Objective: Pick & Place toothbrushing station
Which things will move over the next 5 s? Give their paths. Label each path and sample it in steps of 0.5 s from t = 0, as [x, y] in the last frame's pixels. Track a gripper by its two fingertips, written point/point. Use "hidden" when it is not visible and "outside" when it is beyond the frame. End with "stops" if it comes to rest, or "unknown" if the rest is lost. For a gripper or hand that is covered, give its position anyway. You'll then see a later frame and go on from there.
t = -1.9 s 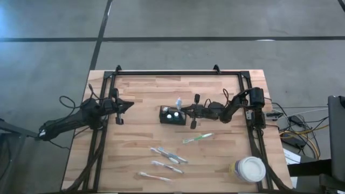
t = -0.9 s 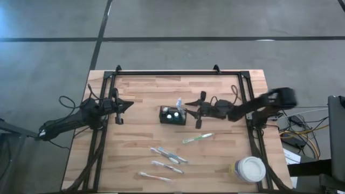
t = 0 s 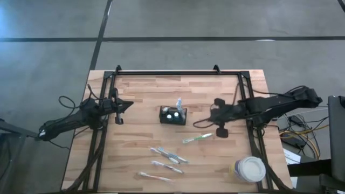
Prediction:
robot's right gripper: [207, 122]/[207, 122] [204, 124]/[203, 123] [218, 111]/[218, 111] [222, 110]/[222, 110] [219, 113]/[219, 113] [219, 114]/[219, 113] [217, 113]/[217, 113] [205, 127]/[205, 122] [202, 137]/[201, 131] [202, 142]/[201, 137] [200, 138]/[200, 137]

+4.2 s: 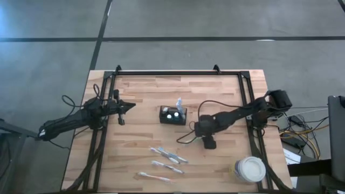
green wrapped toothbrush: [198, 138] [196, 135] [193, 131] [183, 122] [167, 113] [152, 101] [150, 100] [150, 100] [150, 100] [139, 100] [124, 102]
robot's left gripper: [135, 105]/[135, 105] [135, 105]/[135, 105] [134, 103]/[134, 103] [130, 98]/[131, 105] [129, 97]/[129, 108] [137, 93]/[137, 105] [150, 91]/[149, 103] [152, 92]/[150, 104] [151, 97]/[151, 100] [143, 98]/[143, 99] [128, 101]/[128, 102]
robot's right gripper: [202, 139]/[201, 134] [201, 141]/[201, 138] [196, 132]/[196, 131] [185, 121]/[185, 120] [164, 114]/[164, 113] [153, 103]/[152, 102] [152, 100]/[152, 99] [152, 100]/[152, 99] [153, 100]/[152, 99] [159, 101]/[158, 96] [188, 101]/[188, 97]

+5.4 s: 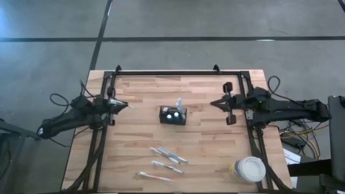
green wrapped toothbrush: [122, 104] [128, 106] [125, 105] [132, 103] [153, 98] [160, 102] [165, 106] stops
robot's left gripper: [128, 103]/[128, 104] [133, 106]/[133, 107] [134, 106]/[134, 107] [128, 100]/[128, 101] [158, 95]/[158, 96] [166, 100]/[166, 101] [169, 104]/[169, 104] [169, 106]/[169, 107] [169, 104]/[169, 108] [168, 98]/[167, 107] [156, 89]/[155, 100]

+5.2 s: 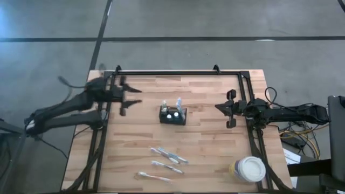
robot's left gripper: [140, 90]/[141, 99] [124, 93]/[125, 93] [133, 102]/[133, 102] stops
robot's right gripper: [215, 106]/[215, 106] [215, 105]/[215, 105] [215, 105]/[215, 105] [215, 105]/[215, 105] [216, 104]/[216, 104] [207, 104]/[207, 104] [188, 119]/[188, 118] [180, 142]/[179, 135] [185, 151]/[185, 144] [178, 163]/[179, 155] [180, 162]/[180, 154]

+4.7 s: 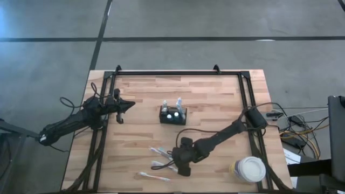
teal wrapped toothbrush: [173, 155] [173, 155] [174, 154] [175, 142] [185, 128] [205, 114] [219, 105] [222, 105] [222, 105] [206, 103] [187, 103]
robot's left gripper: [135, 103]/[135, 103] [135, 103]/[135, 104] [135, 103]/[135, 104] [135, 103]/[135, 104] [134, 103]/[134, 103] [134, 103]/[134, 103] [134, 103]/[134, 103] [135, 103]/[135, 104] [134, 100]/[134, 101] [153, 92]/[152, 99] [168, 91]/[166, 100]
robot's right gripper: [178, 163]/[179, 155] [181, 161]/[181, 154] [183, 155]/[183, 155] [182, 148]/[182, 147] [194, 127]/[194, 126] [211, 115]/[211, 115] [219, 112]/[219, 112] [219, 113]/[219, 112] [219, 112]/[219, 112] [208, 111]/[208, 111] [190, 104]/[190, 103]

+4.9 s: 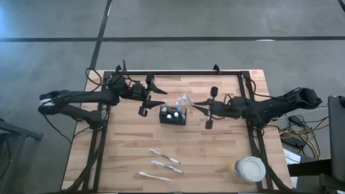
teal wrapped toothbrush: [190, 102] [178, 103] [179, 101] [178, 100] [178, 100] [177, 101] [174, 102] [163, 106] [158, 110] [160, 113] [162, 115]
robot's left gripper: [165, 91]/[163, 100] [175, 90]/[174, 99] [176, 92]/[174, 101] [176, 91]/[174, 100] [176, 94]/[174, 102] [177, 99]/[176, 100] [175, 99]/[175, 100] [162, 100]/[162, 101] [158, 110]/[158, 110] [164, 111]/[164, 112] [167, 115]/[167, 115]
robot's right gripper: [192, 105]/[192, 105] [182, 104]/[182, 103] [181, 102]/[182, 101] [181, 101]/[181, 101] [180, 101]/[181, 100] [179, 102]/[179, 101] [180, 103]/[181, 98] [192, 103]/[194, 93] [214, 98]/[214, 98] stops

